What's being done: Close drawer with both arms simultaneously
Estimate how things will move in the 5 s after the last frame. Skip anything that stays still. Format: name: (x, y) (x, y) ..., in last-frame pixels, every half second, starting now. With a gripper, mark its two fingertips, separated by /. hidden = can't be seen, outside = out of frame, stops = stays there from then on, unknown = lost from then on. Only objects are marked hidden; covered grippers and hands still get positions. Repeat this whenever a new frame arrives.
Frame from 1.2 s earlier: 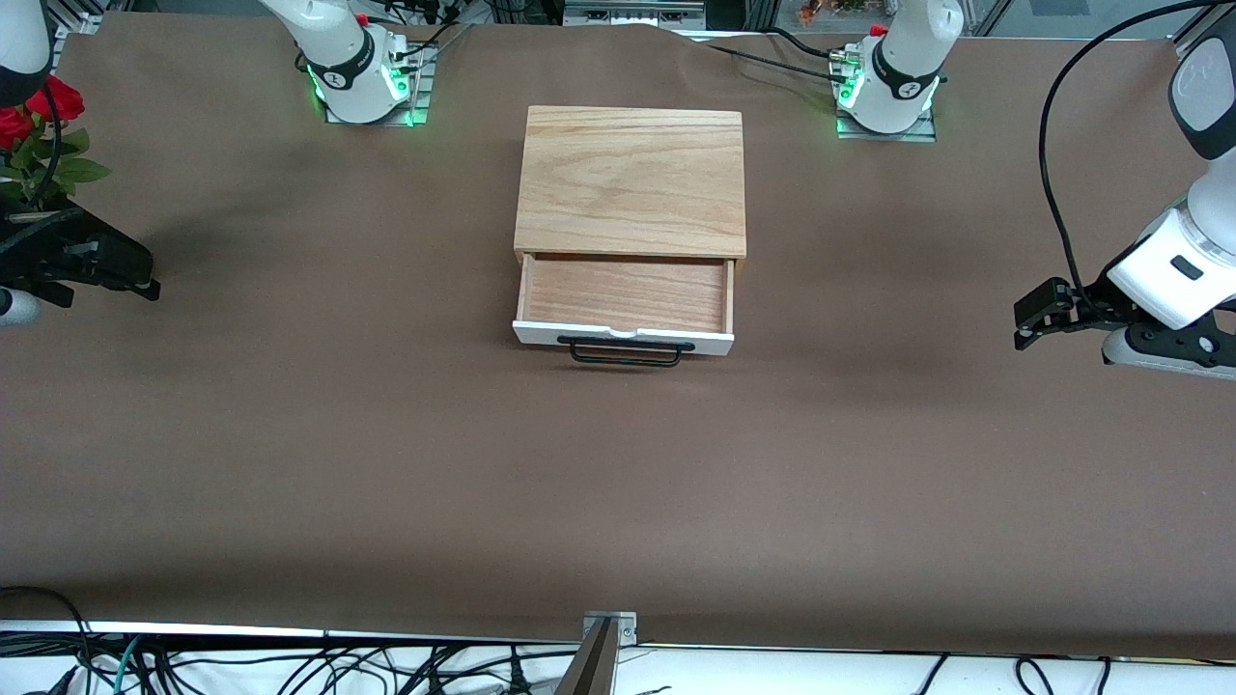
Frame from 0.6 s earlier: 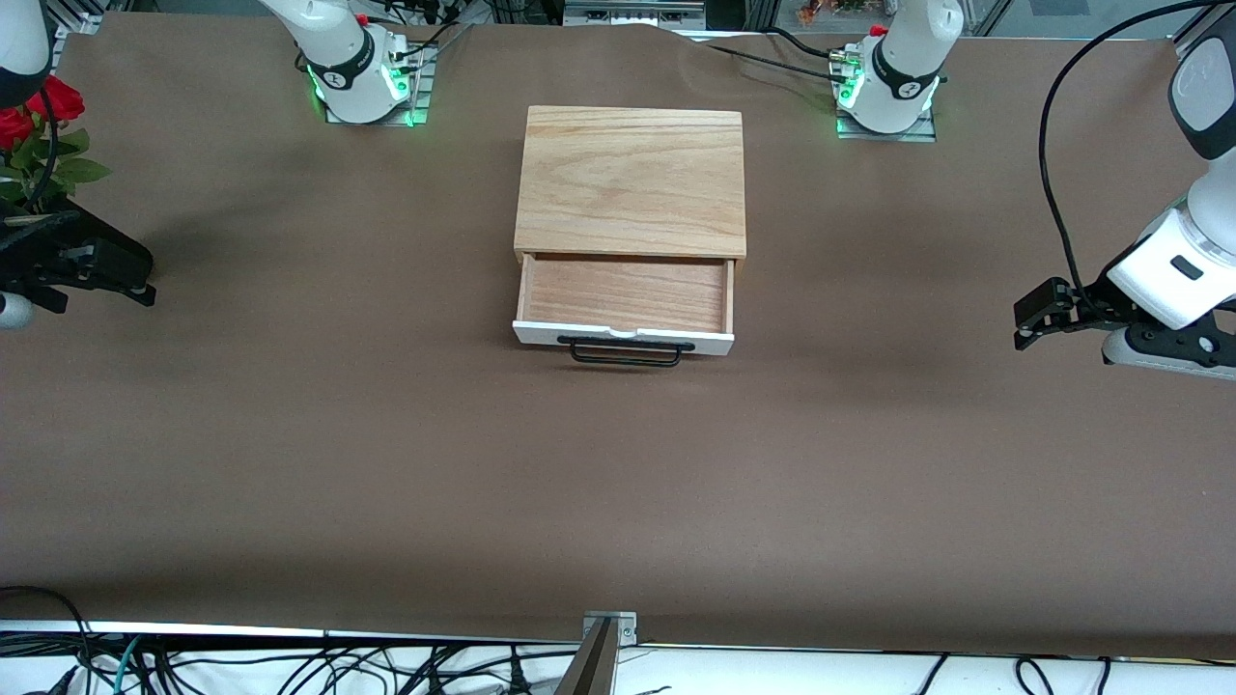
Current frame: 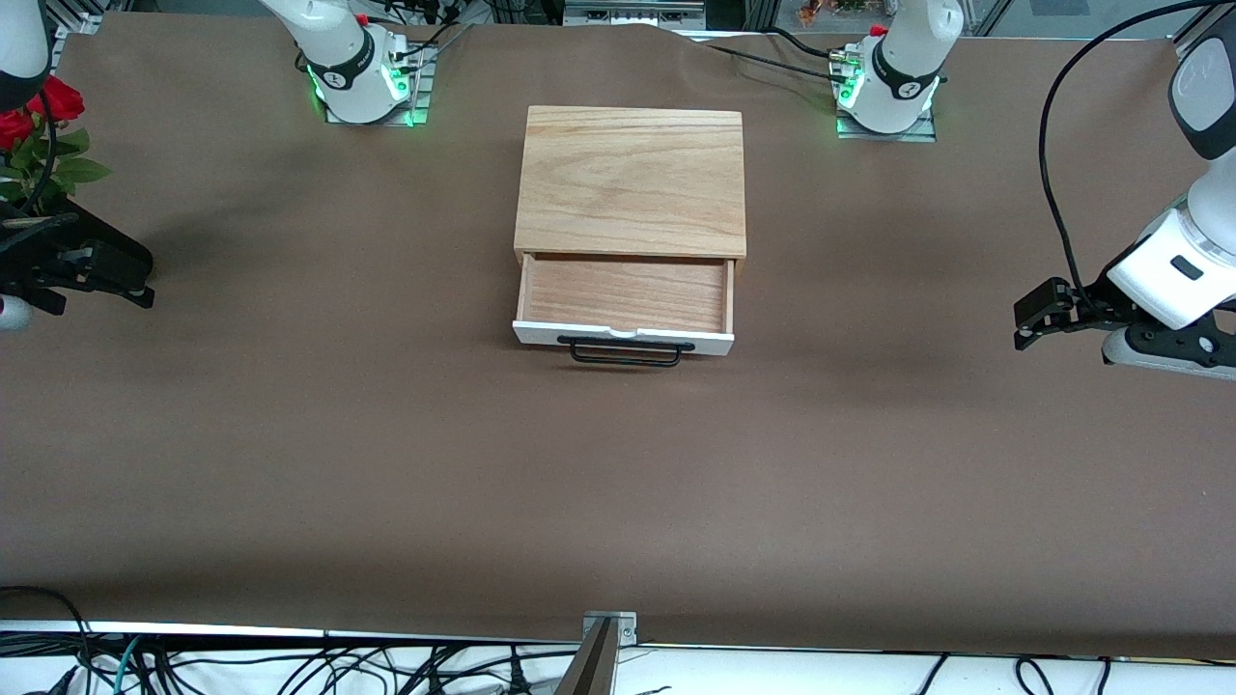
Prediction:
robot's left gripper: (1018, 344)/(1099, 357) (1018, 344)/(1099, 357) (1018, 344)/(1099, 357) (1018, 344)/(1099, 357) (1017, 344)/(1098, 356) (946, 341)/(1017, 358) (773, 351)/(827, 371) (675, 372)/(729, 384) (643, 361)/(695, 374) (643, 344)/(695, 357) (646, 330)/(698, 342)
robot's right gripper: (66, 308)/(147, 302) (66, 308)/(147, 302) (66, 308)/(147, 302) (67, 308)/(149, 302) (168, 345)/(242, 331) (332, 396)/(394, 372) (442, 401)/(497, 375) (503, 389)/(553, 361) (524, 377)/(573, 351) (523, 366)/(571, 340) (524, 352)/(571, 326)

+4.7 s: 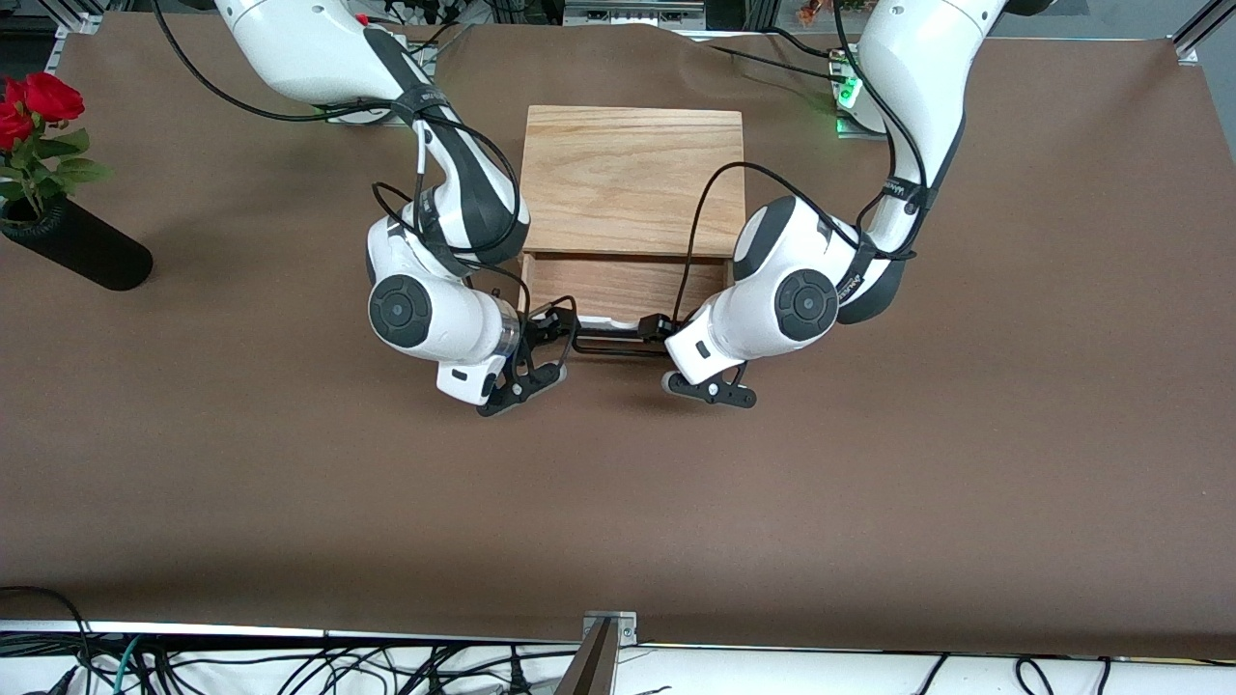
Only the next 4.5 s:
wooden drawer with white front and black handle: (626, 286) (626, 272) (627, 256) (629, 240) (630, 231) stops
robot's left gripper: (645, 337)/(696, 350) (648, 322)/(699, 335) (655, 302)/(706, 315) (661, 288)/(712, 301) (669, 271)/(720, 285) (668, 273)/(719, 287) (691, 297)/(747, 312) (763, 342)/(827, 357) (850, 382)/(920, 389) (980, 394)/(1055, 390)
robot's right gripper: (523, 359)/(571, 333) (527, 344)/(574, 318) (535, 323)/(580, 296) (541, 304)/(586, 275) (546, 291)/(590, 262) (547, 291)/(590, 262) (517, 328)/(565, 298) (356, 386)/(422, 361) (168, 367)/(250, 358) (97, 338)/(178, 332)

